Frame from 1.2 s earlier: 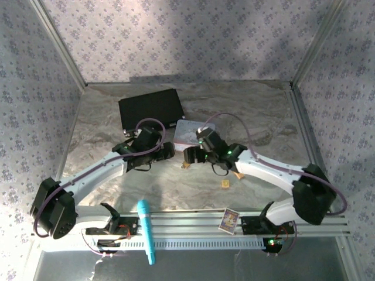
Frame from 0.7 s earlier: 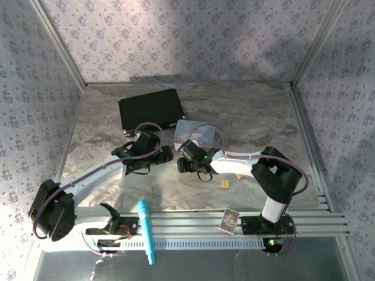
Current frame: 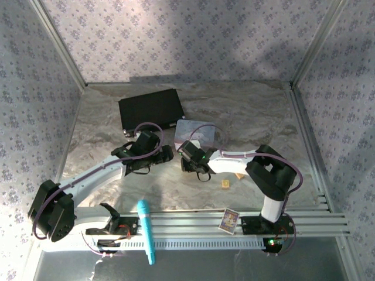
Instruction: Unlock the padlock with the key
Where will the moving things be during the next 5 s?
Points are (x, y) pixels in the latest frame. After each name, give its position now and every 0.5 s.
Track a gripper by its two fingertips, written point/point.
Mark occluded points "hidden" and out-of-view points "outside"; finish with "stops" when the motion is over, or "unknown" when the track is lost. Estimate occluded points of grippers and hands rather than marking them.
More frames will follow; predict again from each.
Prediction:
small brass padlock: hidden hidden (189, 165) (190, 162) (192, 160) (195, 156) (197, 155) (199, 156) (202, 159) (210, 166) (215, 170)
small silver key: hidden hidden (184, 167) (186, 167) (187, 165) (190, 162) (191, 161) (193, 161) (196, 163) (204, 171) (208, 175)
robot's left gripper: (150, 160)/(169, 154) (150, 157)/(169, 152) (163, 135)/(183, 140) (174, 131)/(188, 140) (175, 132)/(188, 140) (177, 132)/(189, 139) (178, 132)/(189, 138) (176, 131)/(189, 138) (170, 130)/(184, 137) (168, 129)/(183, 138) (166, 127)/(184, 136)
robot's right gripper: (186, 164)/(193, 163) (189, 163)/(193, 163) (188, 163)/(191, 163) (191, 163)/(192, 163) (192, 161)/(193, 162) (194, 159)/(195, 159) (202, 152)/(202, 152) (201, 154)/(202, 154) (200, 163)/(201, 164) (210, 171)/(213, 172) (214, 172)/(220, 174)

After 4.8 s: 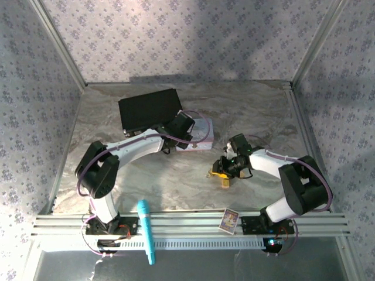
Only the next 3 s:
robot's left gripper: (167, 129)/(184, 138) (165, 125)/(184, 133) (133, 130)/(155, 132) (106, 135)/(128, 133) (96, 140)/(116, 135) (104, 136)/(124, 133) (105, 135)/(125, 133)
robot's right gripper: (214, 172)/(219, 175) (216, 169)/(222, 172) (218, 146)/(237, 149) (257, 140)/(279, 143) (257, 138)/(277, 141) (251, 135)/(271, 137) (251, 135)/(271, 136)

